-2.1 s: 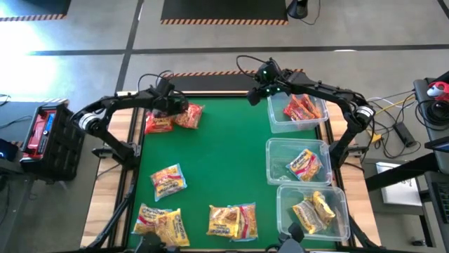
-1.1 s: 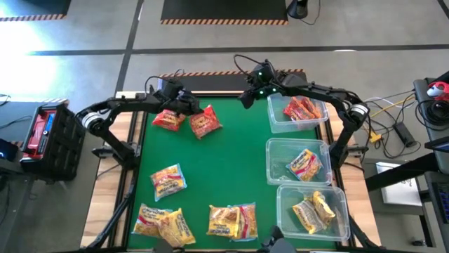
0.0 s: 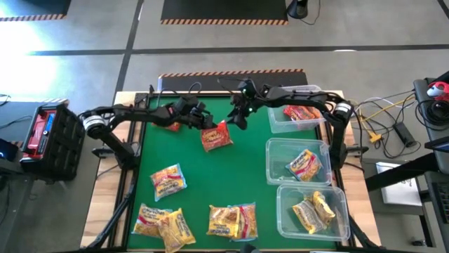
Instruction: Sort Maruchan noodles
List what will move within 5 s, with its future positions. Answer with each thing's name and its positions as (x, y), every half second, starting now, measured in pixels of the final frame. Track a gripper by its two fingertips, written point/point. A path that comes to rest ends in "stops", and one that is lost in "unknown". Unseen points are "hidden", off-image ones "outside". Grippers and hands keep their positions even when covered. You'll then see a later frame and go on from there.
red noodle packet: (216, 136) (217, 134) (217, 134) (219, 135) (217, 133) (218, 131) (219, 132) (220, 133) (222, 134) (228, 105) (251, 78)
robot's left gripper: (217, 127)/(217, 127) (222, 128)/(222, 128) (213, 140)/(213, 140) (210, 144)/(210, 144) (207, 147)/(207, 147) (206, 144)/(206, 144) (206, 143)/(206, 143) (210, 141)/(210, 141) (214, 141)/(214, 141) (212, 127)/(212, 127) (216, 120)/(216, 120)
robot's right gripper: (227, 121)/(228, 116) (225, 124)/(225, 118) (228, 130)/(229, 124) (228, 126)/(230, 121) (228, 125)/(230, 118) (225, 132)/(227, 125) (220, 141)/(220, 134) (220, 140)/(220, 134) (224, 137)/(225, 133) (233, 111)/(235, 107) (254, 86)/(257, 84)

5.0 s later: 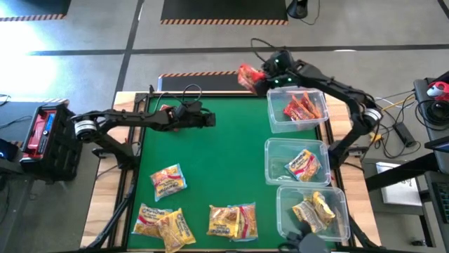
red noodle packet: (251, 78) (266, 82) (287, 100) (288, 105) stops
robot's left gripper: (216, 120)/(216, 120) (215, 116)/(215, 116) (213, 112)/(213, 112) (212, 111)/(212, 111) (212, 112)/(212, 112) (212, 113)/(212, 113) (206, 113)/(206, 113) (187, 114)/(187, 114) (180, 134)/(180, 134) (166, 170)/(166, 170) (162, 178)/(162, 178)
robot's right gripper: (254, 86)/(257, 84) (268, 90)/(272, 88) (288, 108)/(293, 106) (291, 112)/(295, 108) (294, 113)/(298, 109) (301, 106)/(307, 99) (297, 95)/(304, 89) (264, 94)/(268, 89) (262, 102)/(264, 96) (260, 107)/(260, 100) (259, 109)/(260, 101)

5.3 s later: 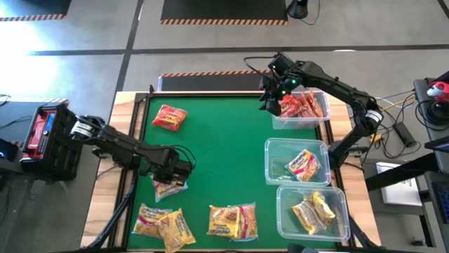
orange and blue noodle packet: (169, 183) (190, 162) (210, 141) (222, 128) stops
robot's left gripper: (163, 182)/(163, 182) (185, 168)/(185, 168) (217, 131)/(217, 131) (215, 130)/(215, 130) (221, 130)/(221, 130) (223, 120)/(223, 120) (221, 116)/(223, 118) (212, 130)/(215, 130) stops
robot's right gripper: (259, 109)/(260, 102) (260, 110)/(260, 102) (260, 110)/(261, 103) (263, 113)/(264, 106) (257, 112)/(258, 105) (252, 110)/(253, 104) (250, 109)/(252, 103) (243, 103)/(246, 97) (236, 104)/(239, 99) (237, 108)/(242, 105) (235, 110)/(241, 109)

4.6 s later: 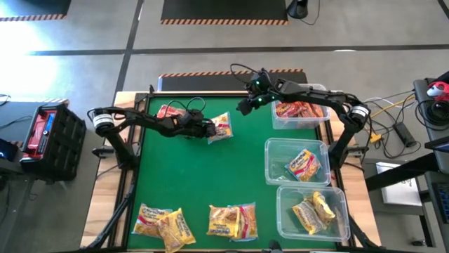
orange and blue noodle packet: (219, 128) (219, 127) (221, 127) (222, 127) (222, 127) (224, 128) (227, 120) (238, 130) (243, 143) (241, 154) (241, 154)
robot's left gripper: (211, 135)/(214, 135) (211, 133)/(214, 133) (213, 134)/(217, 133) (214, 133)/(217, 133) (214, 133)/(218, 133) (217, 134)/(220, 135) (211, 129)/(214, 130) (211, 131)/(213, 133) (213, 129)/(216, 130) (222, 142)/(224, 144) (232, 154)/(234, 155)
robot's right gripper: (237, 109)/(242, 106) (234, 109)/(241, 109) (232, 117)/(238, 116) (227, 124)/(233, 124) (224, 128)/(229, 128) (226, 126)/(228, 126) (230, 119)/(231, 119) (239, 111)/(240, 111) (246, 115)/(248, 115) (244, 126)/(247, 124) (247, 128)/(249, 127)

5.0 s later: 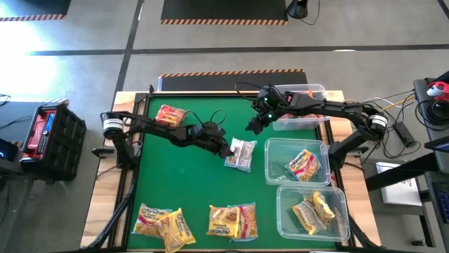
orange and blue noodle packet: (241, 154) (240, 155) (239, 147) (238, 139) (239, 136) (235, 135) (232, 135) (229, 134) stops
robot's left gripper: (232, 154)/(234, 155) (235, 159)/(238, 160) (233, 136)/(237, 138) (230, 136)/(233, 138) (230, 143)/(232, 145) (226, 136)/(229, 138) (218, 135)/(220, 138) stops
robot's right gripper: (247, 128)/(249, 127) (247, 129)/(249, 126) (248, 124)/(250, 121) (244, 123)/(246, 120) (244, 120)/(246, 116) (242, 127)/(246, 123) (241, 130)/(245, 125) (236, 133)/(240, 129) (234, 133)/(238, 129) (231, 132)/(235, 128) (229, 132)/(233, 128)

